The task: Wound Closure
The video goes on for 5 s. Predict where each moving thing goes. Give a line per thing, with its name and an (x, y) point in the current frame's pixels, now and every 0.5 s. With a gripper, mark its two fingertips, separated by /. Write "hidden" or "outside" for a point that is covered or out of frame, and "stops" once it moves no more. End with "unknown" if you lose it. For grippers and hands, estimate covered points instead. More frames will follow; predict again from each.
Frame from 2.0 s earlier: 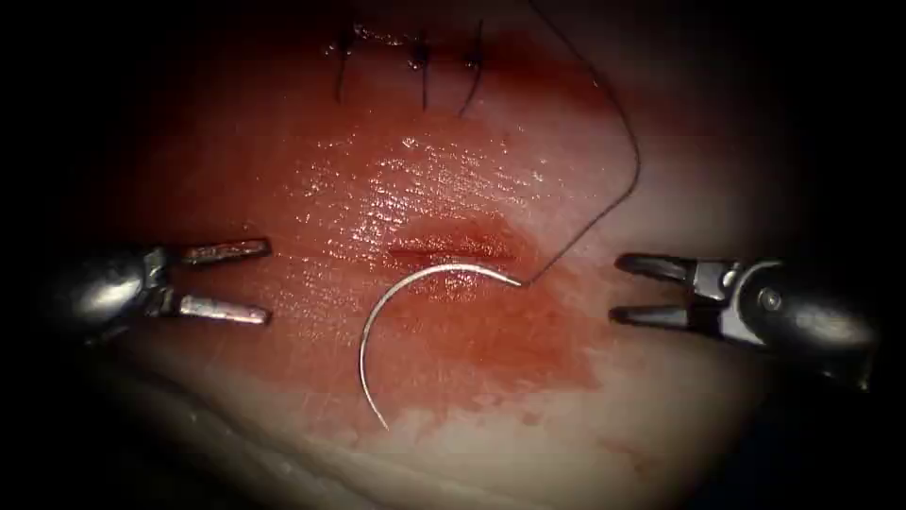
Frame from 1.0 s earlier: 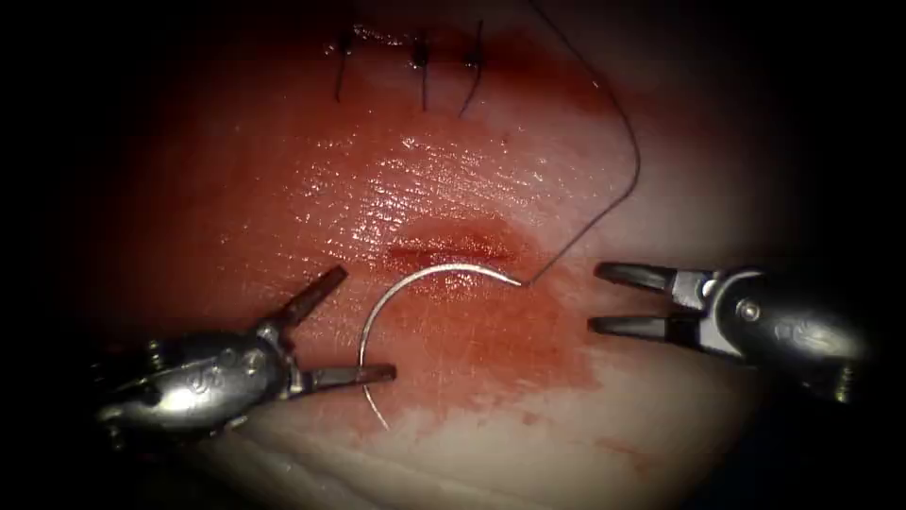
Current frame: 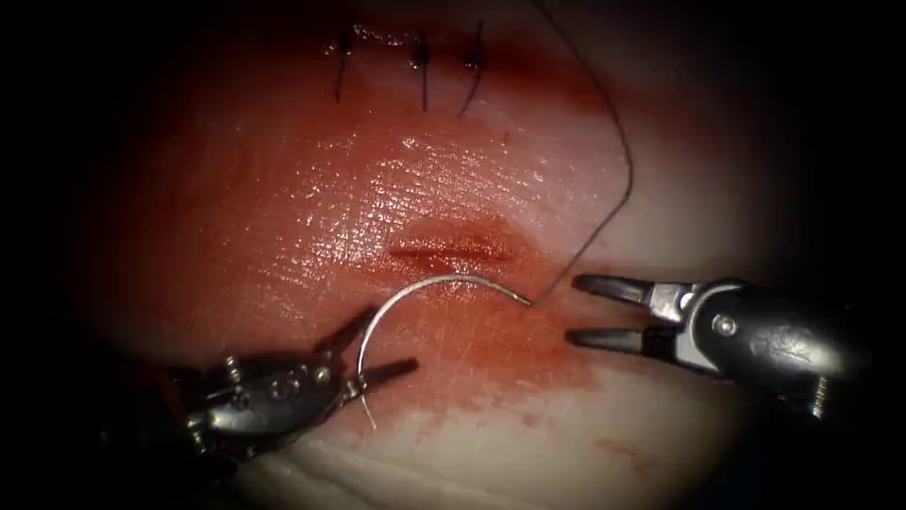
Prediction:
curved suture needle: (416, 322) (420, 317) (425, 312) (429, 307) (429, 312) (427, 333) (471, 279) (481, 228) (469, 194) (479, 169) (481, 166)
dark suture thread: (613, 153) (618, 153) (622, 153) (627, 153) (627, 156) (631, 190) (650, 170) (601, 152) (561, 140) (574, 136) (575, 134)
left gripper: (375, 309)/(416, 364) (385, 309)/(417, 353) (394, 310)/(418, 341) (403, 310)/(419, 330) (406, 313)/(416, 333) (418, 313)/(430, 334) (393, 284)/(454, 379) (427, 289)/(485, 396) (467, 323)/(501, 406) (474, 342)/(499, 409) (470, 346)/(493, 410)
right gripper: (573, 282)/(566, 337) (550, 271)/(530, 338) (527, 259)/(494, 339) (504, 248)/(457, 340) (466, 242)/(416, 336) (449, 269)/(432, 309) (484, 215)/(474, 243) (477, 161)/(473, 187) (457, 131)/(456, 155) (469, 108)/(468, 131) (470, 103)/(469, 126)

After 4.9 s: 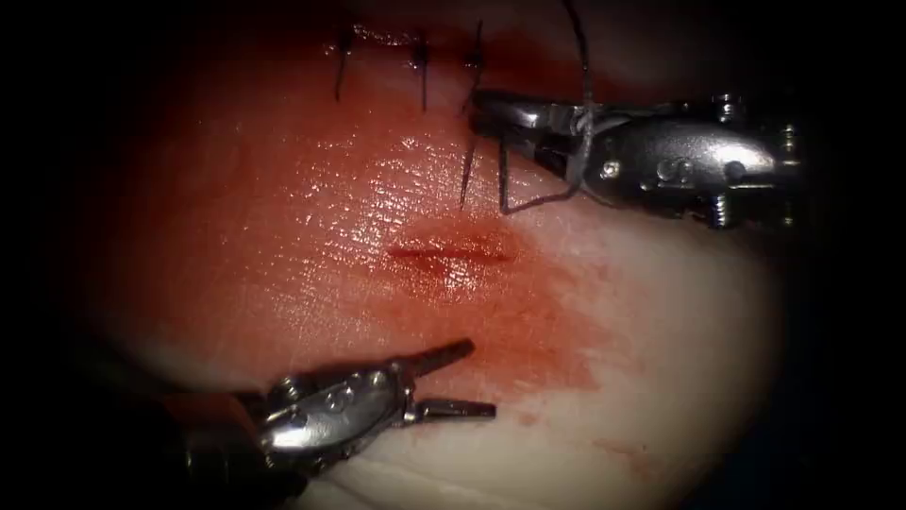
curved suture needle: (483, 160) (474, 192) (467, 219) (465, 229) (463, 239) (461, 247) (459, 250) (468, 233) (471, 211) (470, 202) (469, 198)
dark suture thread: (580, 130) (554, 149) (530, 166) (518, 175) (505, 183) (498, 191) (508, 195) (555, 190) (587, 175) (600, 165) (610, 158)
left gripper: (471, 346)/(495, 411) (464, 350)/(485, 407) (458, 353)/(477, 403) (457, 356)/(474, 402) (456, 358)/(472, 400) (454, 360)/(470, 397) (454, 361)/(468, 394) (458, 362)/(468, 392) (454, 335)/(464, 363) (453, 327)/(464, 353) (451, 327)/(462, 350)
right gripper: (473, 98)/(471, 120) (461, 125)/(460, 149) (451, 149)/(450, 173) (449, 158)/(447, 182) (446, 167)/(445, 190) (444, 176)/(443, 199) (441, 188)/(439, 209) (452, 176)/(450, 198) (460, 155)/(456, 178) (460, 146)/(455, 170) (460, 144)/(456, 168)

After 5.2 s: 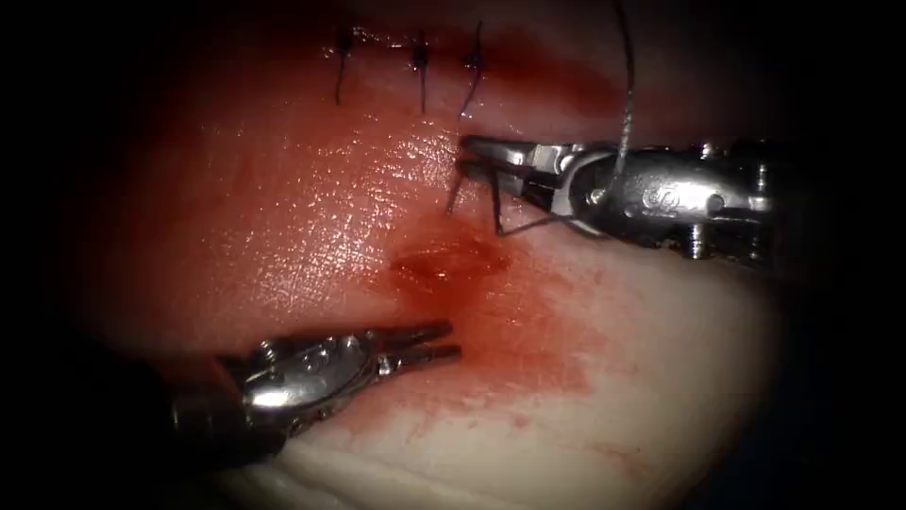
curved suture needle: (470, 197) (469, 194) (462, 199) (452, 211) (447, 227) (446, 254) (445, 280) (445, 291) stops
dark suture thread: (614, 156) (621, 147) (592, 109) (549, 87) (517, 84) (493, 93) (468, 101) (461, 104) (464, 103) (467, 102) (470, 100)
left gripper: (450, 327)/(460, 350) (450, 329)/(459, 351) (448, 330)/(457, 351) (447, 331)/(455, 352) (446, 332)/(453, 353) (445, 333)/(450, 353) (444, 334)/(447, 353) (439, 334)/(442, 353) (432, 333)/(436, 354) (425, 332)/(430, 354) (433, 315)/(442, 358)
right gripper: (462, 143)/(457, 167) (464, 133)/(459, 159) (455, 127)/(449, 153) (437, 132)/(432, 157) (428, 140)/(422, 172) (427, 152)/(416, 203) (425, 163)/(410, 234) (435, 160)/(417, 240) (453, 148)/(433, 228) (471, 136)/(448, 217) (485, 134)/(461, 213)

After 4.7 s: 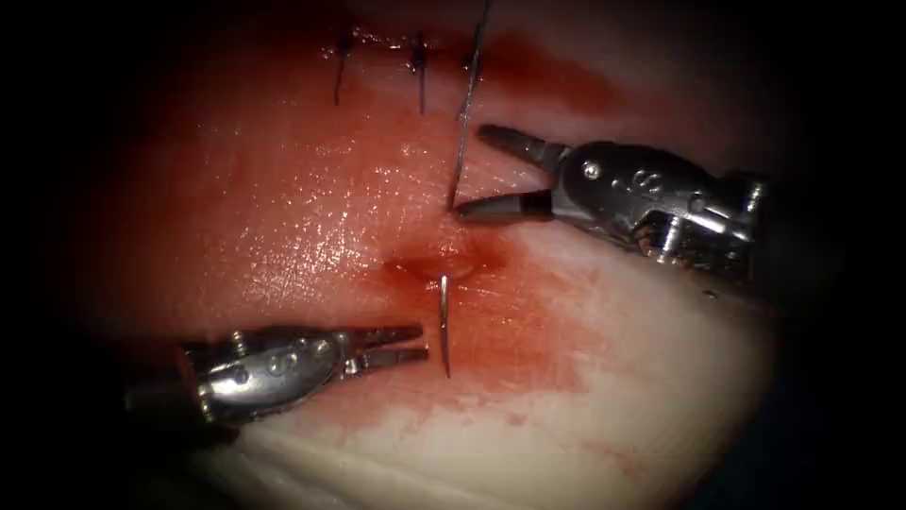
curved suture needle: (446, 293) (449, 288) (452, 284) (453, 283) (455, 276) (457, 268) (462, 266) (481, 285) (501, 304) (511, 319) (509, 320)
dark suture thread: (469, 102) (472, 99) (469, 98) (447, 106) (451, 104) (455, 102) (460, 105) (466, 126) (472, 147) (476, 157) (477, 157)
left gripper: (422, 331)/(428, 354) (441, 305)/(451, 360) (461, 287)/(473, 358) (481, 303)/(485, 328) (486, 309)/(491, 336) (490, 314)/(497, 345) (496, 326)/(502, 358) (505, 362)/(509, 392) (514, 398)/(516, 426) (519, 420)/(518, 446) (516, 422)/(515, 447)
right gripper: (478, 132)/(454, 213) (489, 135)/(465, 213) (496, 138)/(473, 215) (499, 147)/(476, 224) (524, 172)/(501, 252) (548, 197)/(526, 280) (565, 220)/(545, 304) (551, 238)/(535, 310) (538, 255)/(526, 316) (520, 255)/(506, 304) (530, 252)/(518, 298)

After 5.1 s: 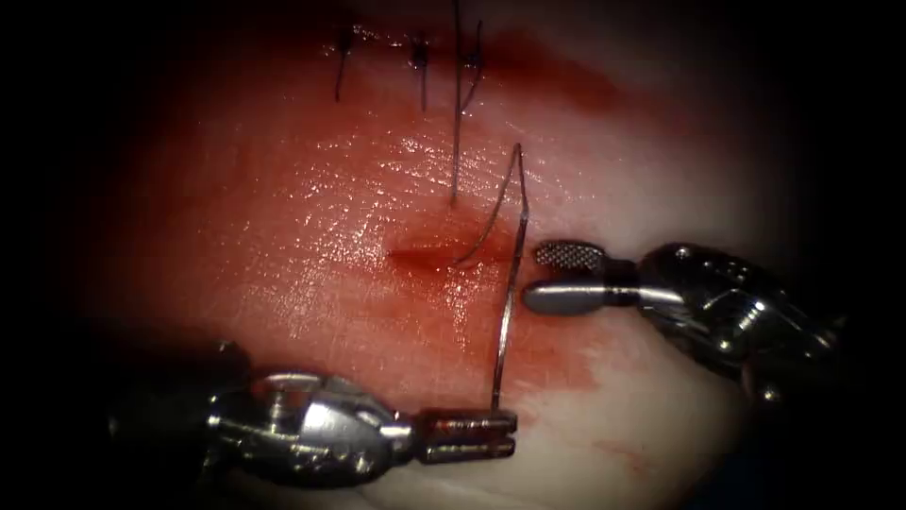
curved suture needle: (508, 320) (508, 320) (507, 322) (534, 326) (532, 323) (524, 319) (519, 313) (510, 300) (502, 281) (493, 263) (474, 206)
dark suture thread: (477, 157) (477, 157) (477, 157) (488, 157) (489, 156) (486, 154) (483, 154) (475, 154) (467, 154) (459, 153) (450, 143)
left gripper: (515, 422)/(514, 446) (516, 423)/(515, 447) (517, 422)/(514, 449) (466, 327)/(462, 471) (450, 272)/(452, 366) (450, 257)/(456, 288) (452, 261)/(457, 282) (449, 249)/(453, 261) (447, 251)/(450, 261) (445, 253)/(447, 261) (430, 283)/(428, 292)
right gripper: (534, 252)/(522, 297) (515, 262)/(502, 310) (479, 274)/(475, 303) (509, 249)/(506, 270) (510, 233)/(507, 255) (503, 226)/(501, 249) (499, 221)/(496, 244) (490, 208)/(487, 230) (480, 189)/(478, 211) (471, 170)/(468, 192) (455, 114)/(450, 137)

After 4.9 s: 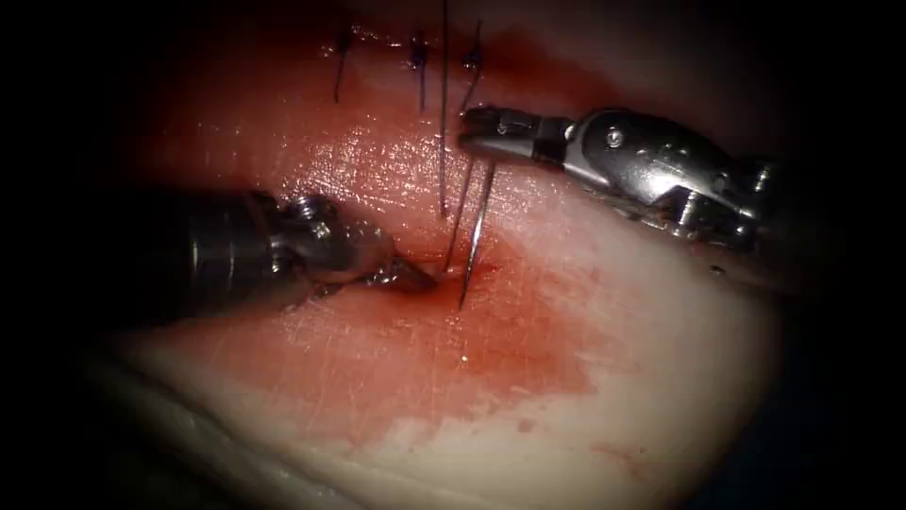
curved suture needle: (481, 211) (446, 187) (452, 187) (456, 186) (453, 221) (453, 240) (451, 250) (449, 255) (452, 254) (452, 257) (447, 293)
left gripper: (435, 280)/(432, 289) (413, 292)/(411, 302) (419, 343)/(416, 353) (425, 377)/(422, 388) (415, 377)/(411, 387) (412, 376)/(409, 386) (414, 374)/(411, 385) (417, 375)/(414, 386) (425, 374)/(422, 386) stops
right gripper: (463, 118)/(459, 142) (422, 98)/(416, 120) (428, 95)/(420, 119) (430, 89)/(425, 115) (423, 130)/(418, 154) (424, 155)/(420, 180) (424, 169)/(418, 194) (423, 171)/(418, 195) (425, 164)/(420, 189) (425, 160)/(419, 186) (417, 203)/(413, 227)

